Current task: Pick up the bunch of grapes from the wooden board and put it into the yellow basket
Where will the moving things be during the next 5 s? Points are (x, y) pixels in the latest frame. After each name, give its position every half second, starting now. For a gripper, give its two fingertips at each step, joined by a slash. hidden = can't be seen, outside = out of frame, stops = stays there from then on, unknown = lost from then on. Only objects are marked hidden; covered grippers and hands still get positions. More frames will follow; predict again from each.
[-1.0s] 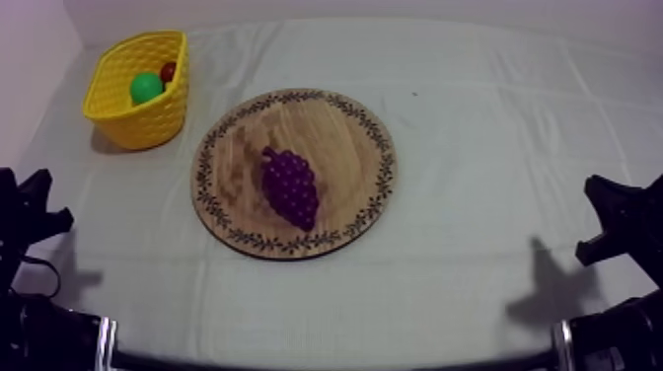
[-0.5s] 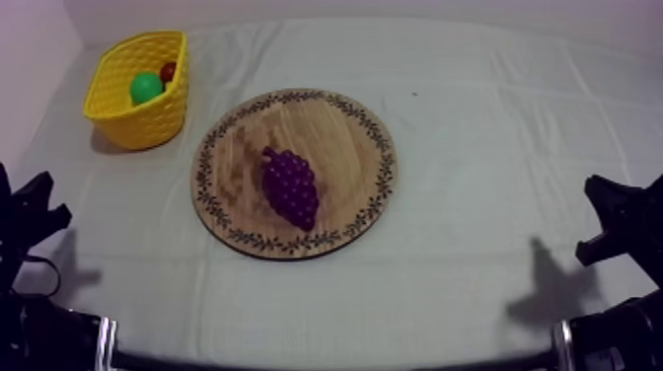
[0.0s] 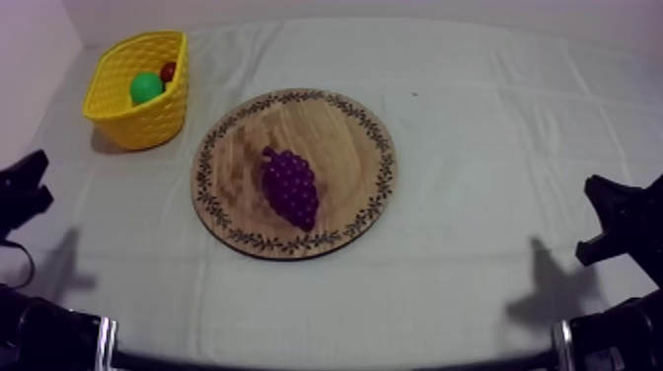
robot's left gripper: (47, 159)/(47, 159) (40, 66)/(40, 66) outside outside (259, 11)/(259, 11) (279, 53)/(279, 53) (240, 71)/(307, 66) (218, 114)/(304, 110) (230, 151)/(307, 152) (242, 171)/(314, 175) (250, 181)/(318, 188)

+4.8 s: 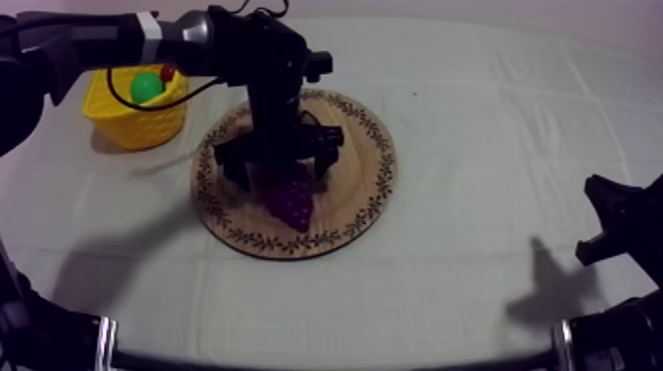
purple bunch of grapes: (287, 190) (284, 193) (230, 153) (176, 114) (129, 69) (115, 33) (110, 42) (124, 81) (135, 105) stops
robot's left gripper: (249, 178)/(318, 183) (260, 179)/(312, 186) (254, 166)/(301, 172) (191, 130)/(240, 139) (124, 52)/(169, 57) (109, 9)/(150, 7) (105, 36)/(142, 34) (95, 35)/(145, 29) (78, 23)/(124, 14) (51, 5)/outside (20, 62)/(27, 59)

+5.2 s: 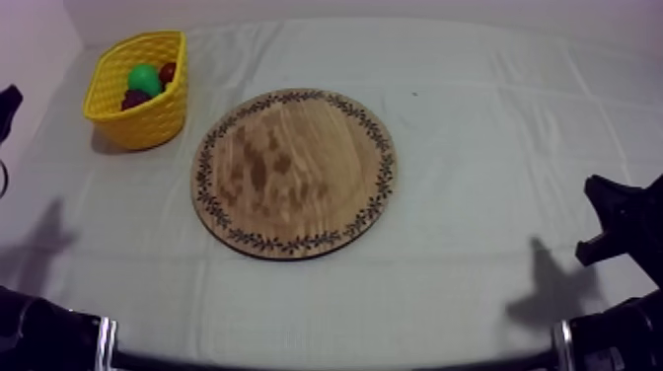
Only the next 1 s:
robot's left gripper: (22, 98)/(23, 97) (39, 151)/(39, 151) (47, 176)/(47, 176)

